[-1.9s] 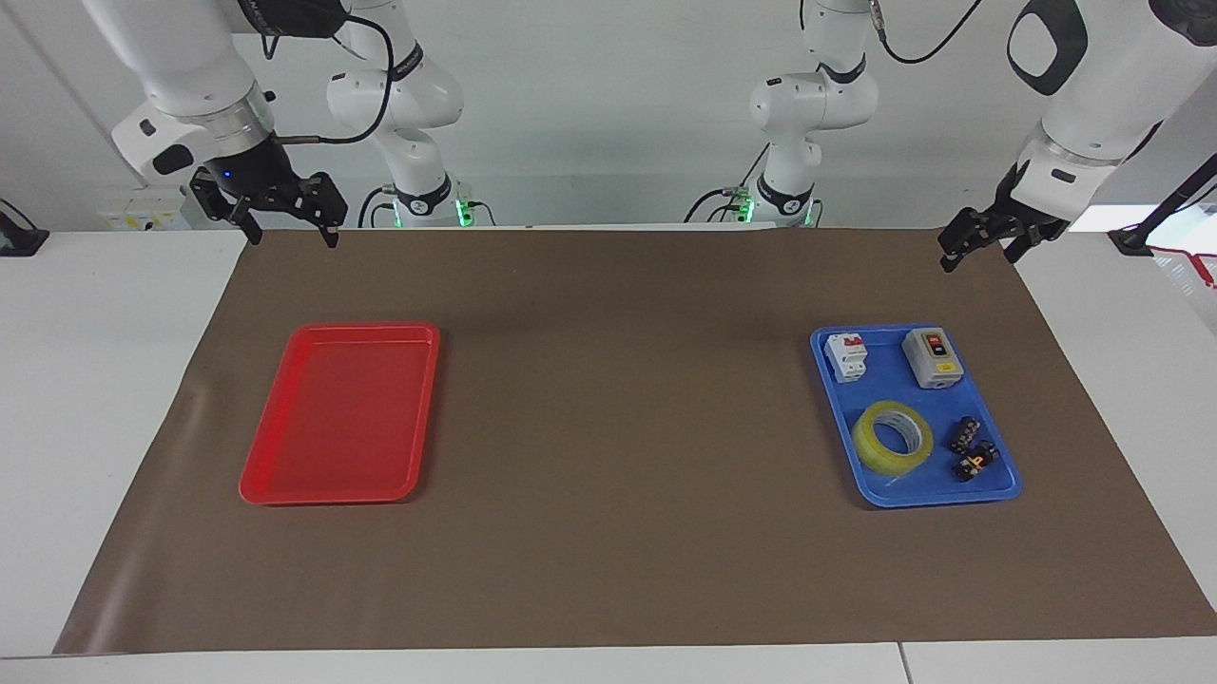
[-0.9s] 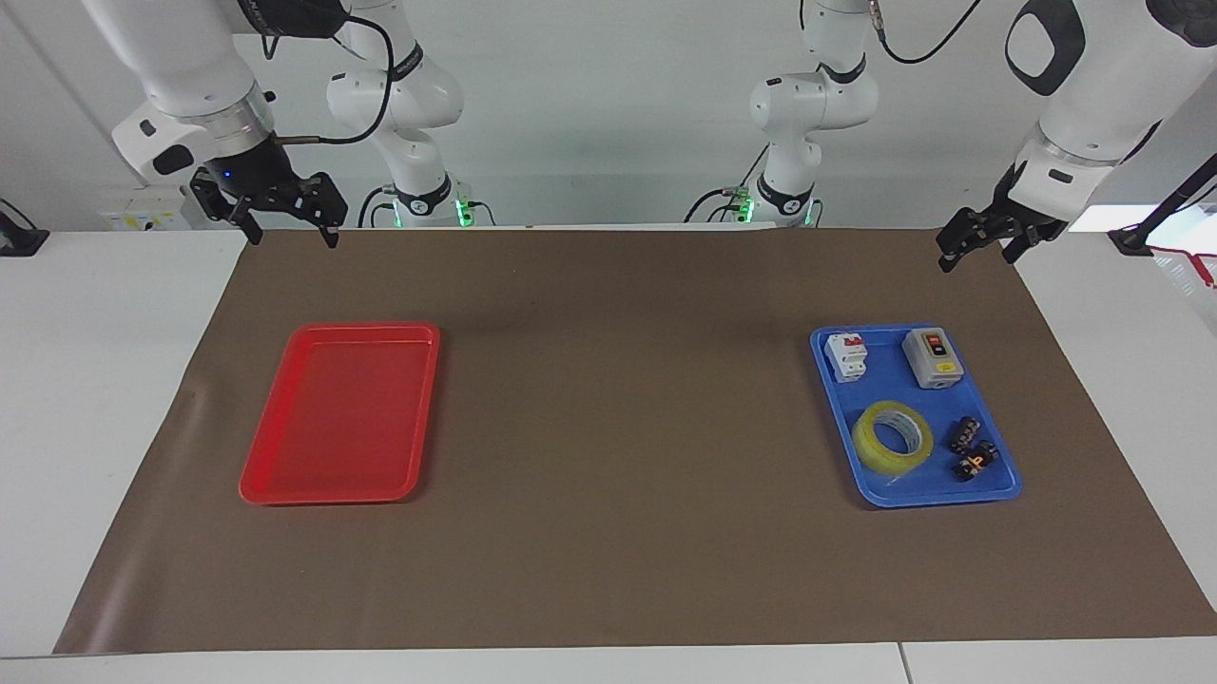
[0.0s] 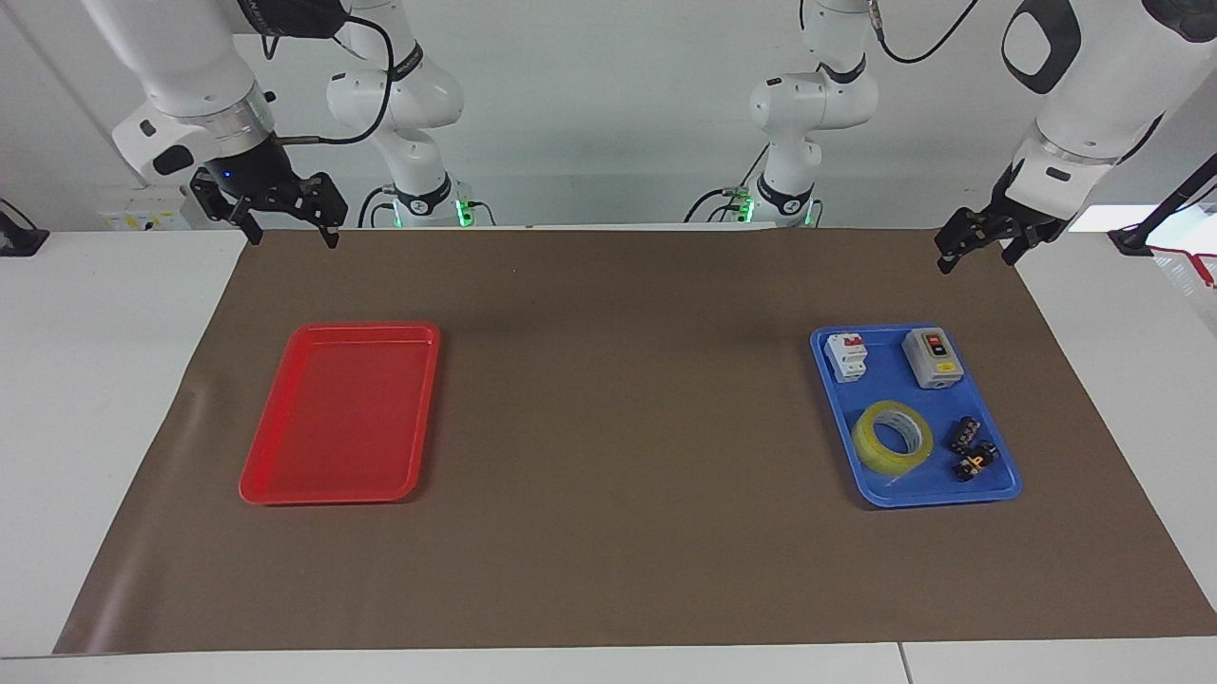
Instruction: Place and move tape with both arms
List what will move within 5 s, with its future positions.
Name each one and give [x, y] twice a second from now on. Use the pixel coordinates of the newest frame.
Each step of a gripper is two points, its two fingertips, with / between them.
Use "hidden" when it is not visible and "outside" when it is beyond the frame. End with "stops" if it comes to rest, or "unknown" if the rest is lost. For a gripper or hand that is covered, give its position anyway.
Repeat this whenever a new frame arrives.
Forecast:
yellow tape roll: [892, 437] [892, 437] [892, 437] [892, 437] [892, 437] [897, 433] [857, 405] [725, 385] [655, 380] [624, 378] [622, 378]
robot's left gripper: [949, 267]/[1009, 258] [939, 318]/[997, 309] [920, 403]/[974, 395] [914, 434]/[966, 426] [907, 443]/[943, 437] [918, 437]/[930, 435] [894, 396]/[907, 393] [737, 381]/[748, 376] [663, 376]/[674, 372] [641, 376]/[654, 371] [636, 383]/[682, 367]

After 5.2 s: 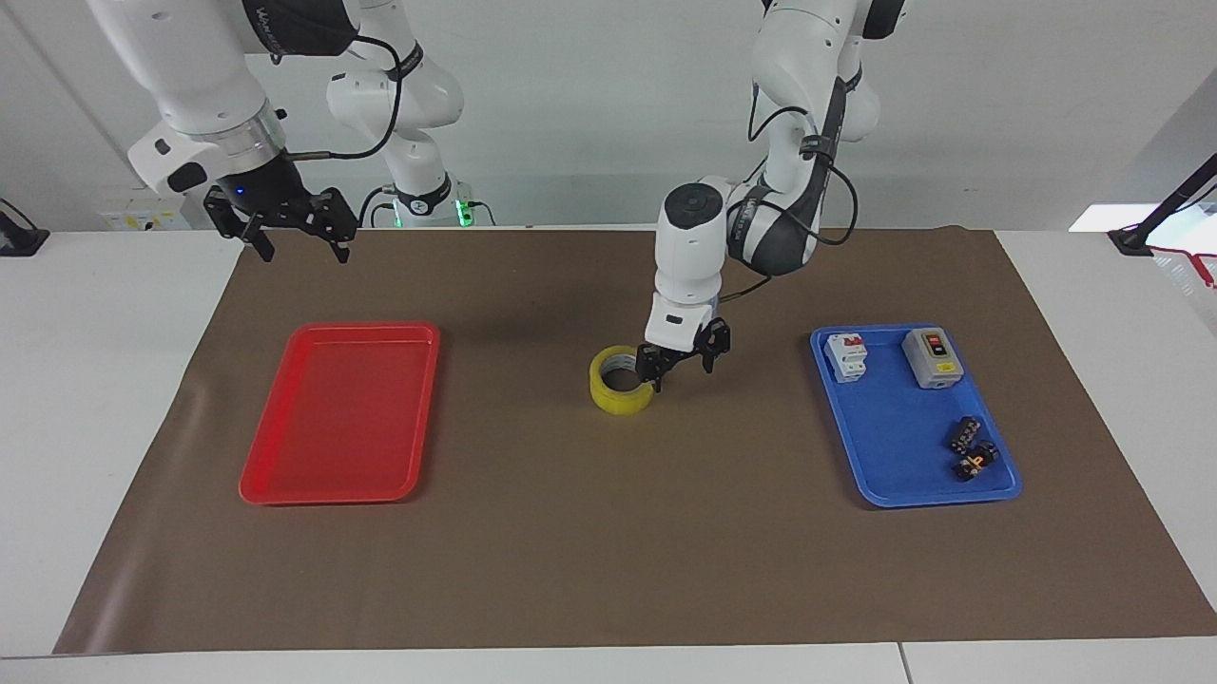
yellow tape roll: [622, 378] [622, 378] [622, 378] [622, 378] [622, 378] [622, 378] [615, 376] [595, 371] [480, 354] [369, 380] [348, 390]
robot's left gripper: [659, 388]/[706, 370] [753, 389]/[805, 373] [855, 362]/[911, 351] [922, 318]/[982, 310] [954, 287]/[1015, 280] [981, 273]/[1042, 266] [962, 267]/[1022, 261] stops
robot's right gripper: [273, 256]/[343, 258] [379, 287]/[447, 278] [515, 361]/[573, 348] [573, 380]/[623, 363] [576, 401]/[623, 383] [574, 401]/[619, 382] [591, 396]/[609, 388] [581, 391]/[593, 386] [445, 372]/[459, 368] [333, 404]/[347, 399] [315, 412]/[328, 407]

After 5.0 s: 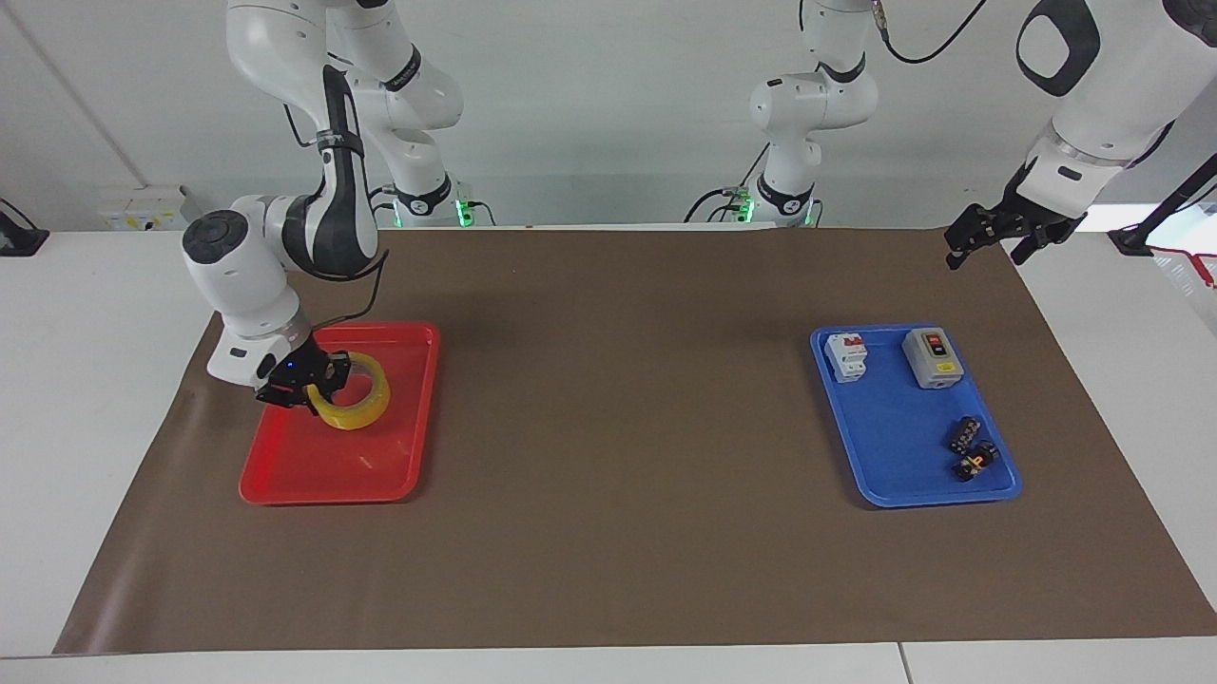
robot's right gripper: [316, 412]/[329, 407] [311, 413]/[325, 408] [321, 410]/[334, 406] [312, 418]/[342, 408] [282, 417]/[343, 403] [271, 362]/[337, 360] [239, 286]/[309, 292] [237, 245]/[304, 257] [245, 248]/[312, 260] [257, 248]/[325, 258] [248, 233]/[319, 241]

